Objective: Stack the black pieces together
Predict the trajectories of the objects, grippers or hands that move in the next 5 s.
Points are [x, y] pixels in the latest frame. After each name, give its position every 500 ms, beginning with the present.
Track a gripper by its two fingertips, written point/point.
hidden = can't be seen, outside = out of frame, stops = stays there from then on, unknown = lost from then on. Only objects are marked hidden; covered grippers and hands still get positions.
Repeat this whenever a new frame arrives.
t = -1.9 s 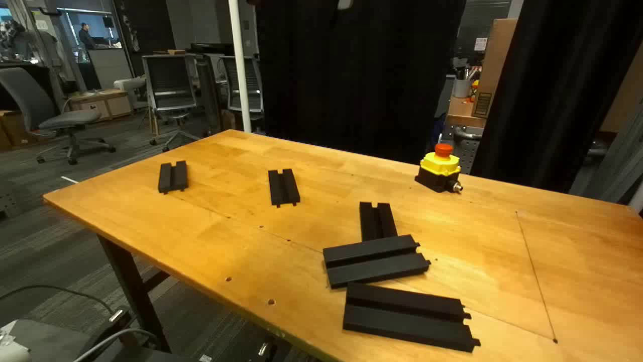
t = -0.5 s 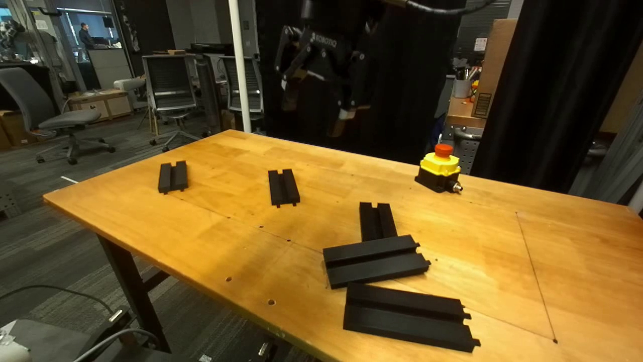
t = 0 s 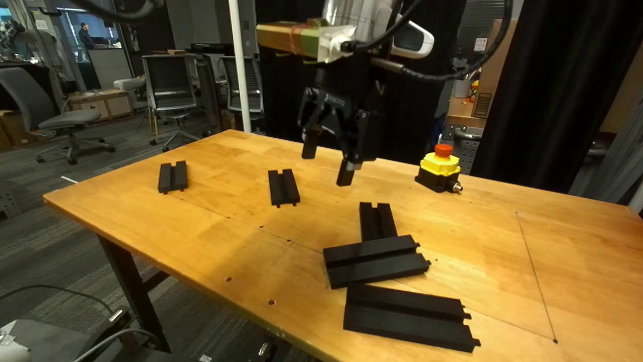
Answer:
black grooved track piece: [376, 261] [376, 261] [376, 261] [376, 261] [376, 261] [376, 261] [376, 261] [376, 261] [377, 255] [378, 252] [385, 238]
gripper: [345, 184]/[311, 160] [373, 225]/[338, 198] [391, 256]/[357, 223] [384, 265]/[358, 226] [388, 277]/[364, 235] [388, 273]/[367, 230] [387, 278]/[367, 234] [394, 280]/[374, 236] [398, 270]/[382, 239] [402, 269]/[382, 239] [414, 247]/[385, 223]

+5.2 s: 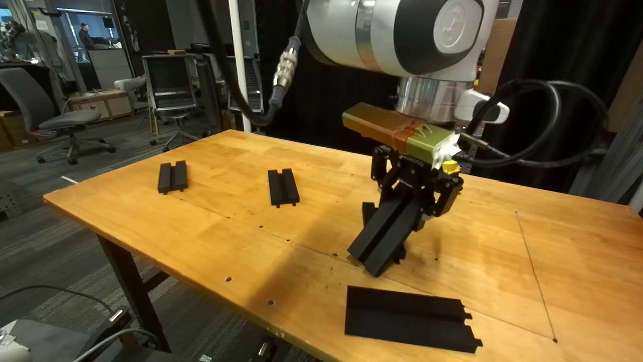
black grooved track piece: [388, 232] [391, 201] [398, 197] [399, 204] [395, 204] [392, 210] [390, 216] [387, 218] [384, 218] [381, 218] [382, 223]
gripper: [417, 230]/[386, 210] [416, 190]/[380, 180] [417, 187]/[381, 184] [415, 195]/[382, 195] [408, 195]/[375, 193] [406, 200]/[373, 198] [401, 212]/[369, 209] [396, 213]/[365, 210] [395, 214]/[364, 210] [394, 214]/[362, 210] [397, 216]/[356, 210]

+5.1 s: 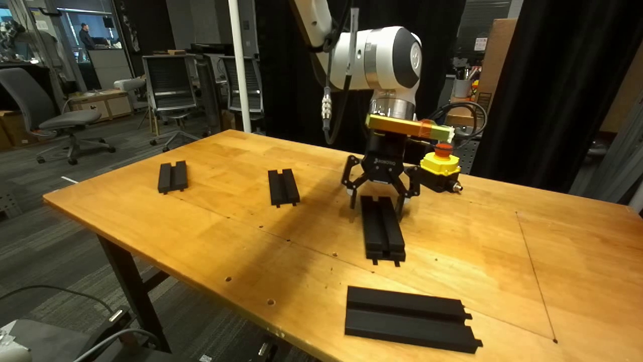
gripper: [397, 217]/[355, 210] [402, 210]/[358, 203] [405, 197]/[356, 187] [350, 215]/[311, 193] [313, 248]/[292, 215] [328, 270]/[322, 228] [348, 286]/[347, 242] [364, 310]/[360, 261] [384, 334]/[376, 279] [391, 347]/[382, 290] [394, 335]/[385, 291]

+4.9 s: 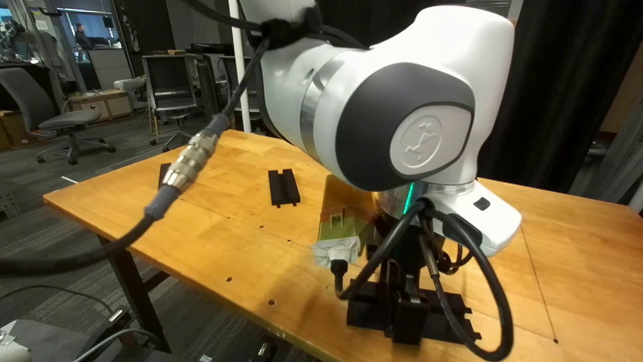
black grooved track piece: [411, 313] [416, 280] [421, 247] [422, 218] [413, 197] [415, 207] [407, 211] [402, 213] [398, 212] [394, 214] [391, 216]
gripper: [393, 338]/[384, 292] [401, 331]/[388, 289] [430, 305]/[398, 270] [439, 221]/[397, 206] [433, 207]/[391, 201] [435, 213]/[396, 213] [423, 218]/[387, 217] [418, 219]/[383, 218] [413, 218]/[379, 217] [410, 220]/[376, 219] [407, 223]/[372, 221]

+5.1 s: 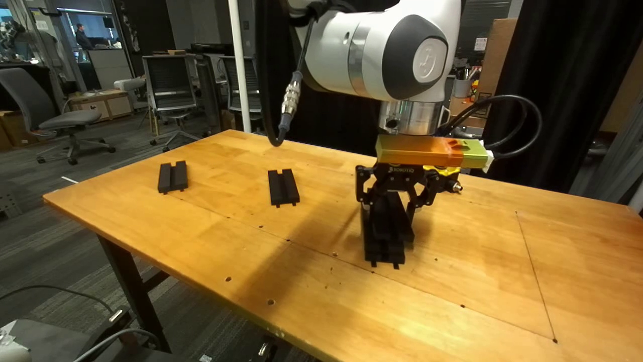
black grooved track piece: [391, 216] [385, 215] [378, 214] [375, 215] [375, 217] [376, 217] stops
gripper: [407, 223]/[372, 222] [402, 223]/[367, 221] [394, 220]/[359, 217] [394, 226]/[358, 222] [393, 226]/[357, 223] [394, 226]/[358, 223] [396, 225]/[360, 221] [403, 223]/[355, 219] [404, 200]/[356, 200] [358, 163]/[315, 167] [320, 163]/[281, 168]

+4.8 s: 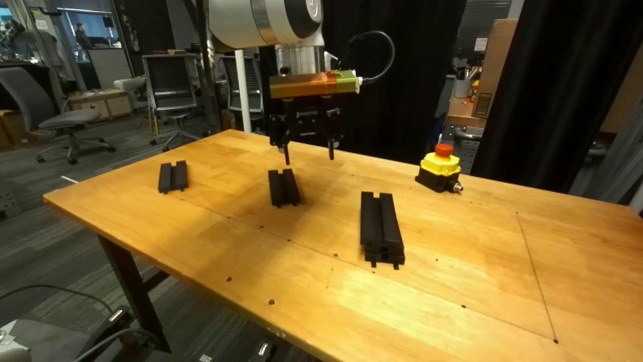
black grooved track piece: [283, 187] [283, 187] [283, 187] [289, 186] [295, 184] [308, 172] [326, 167] [342, 179] [360, 188] [370, 196] [371, 203]
gripper: [331, 159]/[291, 164] [310, 168]/[272, 173] [304, 177]/[268, 182] [306, 187]/[271, 189] [308, 186]/[282, 187] [321, 176]/[294, 177] [342, 168]/[312, 168] [359, 185]/[326, 184] [379, 193]/[344, 192] [391, 202]/[356, 201] [388, 209]/[352, 206]

